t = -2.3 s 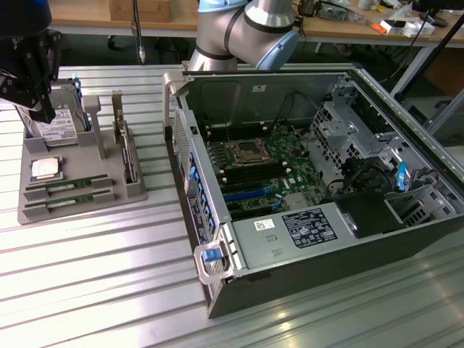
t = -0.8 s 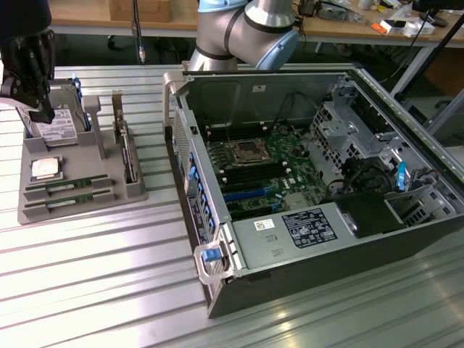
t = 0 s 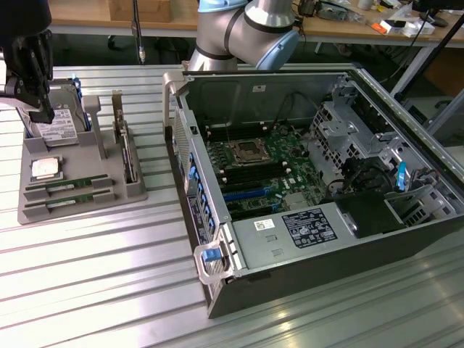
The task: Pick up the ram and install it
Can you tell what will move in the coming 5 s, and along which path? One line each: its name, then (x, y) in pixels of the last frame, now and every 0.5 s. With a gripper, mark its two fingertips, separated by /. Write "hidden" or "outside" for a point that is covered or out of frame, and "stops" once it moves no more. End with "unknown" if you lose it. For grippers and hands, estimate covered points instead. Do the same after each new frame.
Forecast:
gripper: (45, 118)/(45, 118) (47, 113)/(43, 123) (48, 112)/(42, 126) (50, 117)/(45, 131) (52, 122)/(47, 135) (54, 126)/(49, 140) (55, 130)/(51, 144) (56, 133)/(52, 147) (57, 135)/(53, 149) (58, 137)/(54, 151) (59, 140)/(55, 153)

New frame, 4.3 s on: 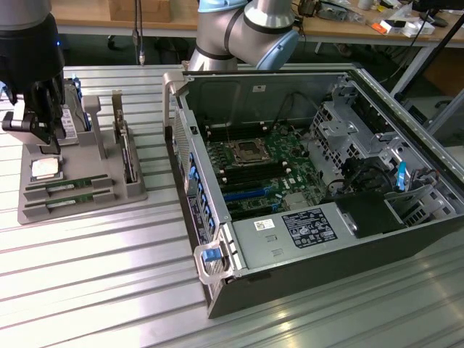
gripper: (58, 137)/(53, 150) (59, 139)/(54, 153) (59, 140)/(55, 154) (60, 142)/(56, 156) (61, 145)/(57, 159) (62, 148)/(58, 161) (63, 150)/(59, 163) (64, 151)/(59, 164) (64, 152)/(60, 166) stops

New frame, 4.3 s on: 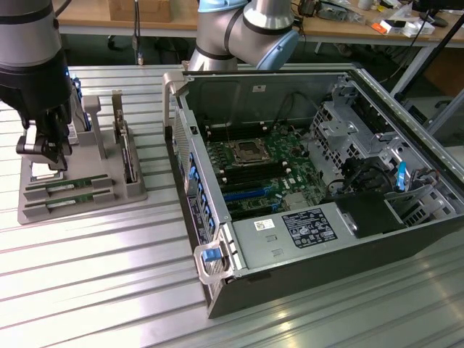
gripper: (64, 153)/(61, 167) (65, 155)/(61, 168) (65, 156)/(62, 169) (65, 157)/(62, 170) (63, 158)/(63, 171) (63, 159)/(64, 172) (64, 160)/(64, 173) (64, 162)/(65, 175) (65, 163)/(66, 176) stops

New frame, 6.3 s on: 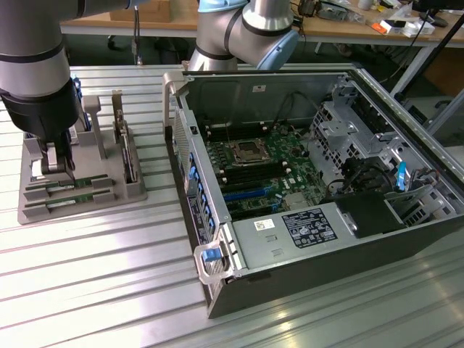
gripper: (68, 169)/(68, 182) (68, 170)/(69, 183) (68, 171)/(69, 184) (69, 173)/(70, 186) (70, 174)/(70, 187) (70, 175)/(71, 188) (70, 176)/(71, 189) (71, 178)/(72, 191) (72, 179)/(72, 192) stops

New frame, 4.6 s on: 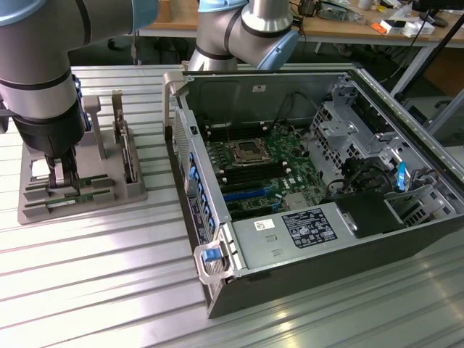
gripper: (72, 181)/(73, 193) (73, 183)/(74, 196) (74, 185)/(75, 198) (74, 188)/(75, 200) (74, 190)/(75, 202) (74, 191)/(75, 203) (74, 196)/(75, 198) stops

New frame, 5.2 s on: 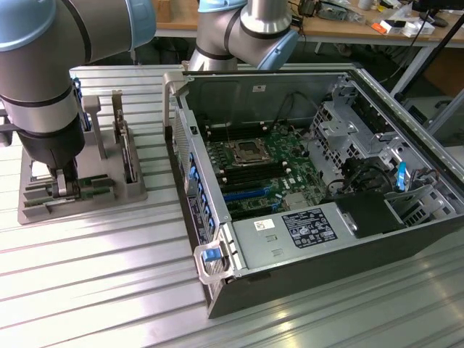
green RAM stick: (68, 199) (67, 197) (67, 195) (66, 193) (65, 192) (64, 190) (64, 189) (63, 187) (62, 186) stops
gripper: (73, 194)/(74, 195) (73, 192)/(73, 193) (72, 190)/(72, 191) (71, 188)/(71, 189) (70, 186)/(70, 188) (69, 185)/(69, 186) (69, 183)/(69, 184) (68, 182)/(68, 183) (68, 180)/(68, 181) stops

